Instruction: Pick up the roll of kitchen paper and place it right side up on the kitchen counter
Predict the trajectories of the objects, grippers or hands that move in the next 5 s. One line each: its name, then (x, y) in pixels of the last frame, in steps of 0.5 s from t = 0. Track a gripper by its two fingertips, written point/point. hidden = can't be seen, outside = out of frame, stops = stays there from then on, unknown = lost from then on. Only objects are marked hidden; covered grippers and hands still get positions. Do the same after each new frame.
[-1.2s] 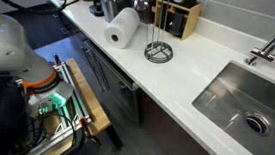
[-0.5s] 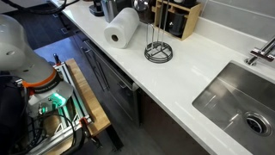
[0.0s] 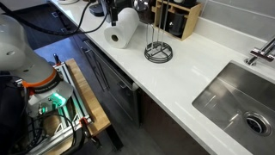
white kitchen paper roll: (122, 28) (122, 28) (122, 28) (122, 28) (122, 27) (119, 26) (115, 23) (111, 20) (108, 18) (110, 14) (112, 12)
gripper: (114, 26)/(109, 15) (117, 34)/(113, 20) (112, 39)/(111, 24) (113, 38)/(113, 22) (116, 35)/(116, 24) (114, 29)/(113, 20) (106, 15)/(104, 7) (101, 5)/(99, 0) (100, 2)/(98, 1) outside outside

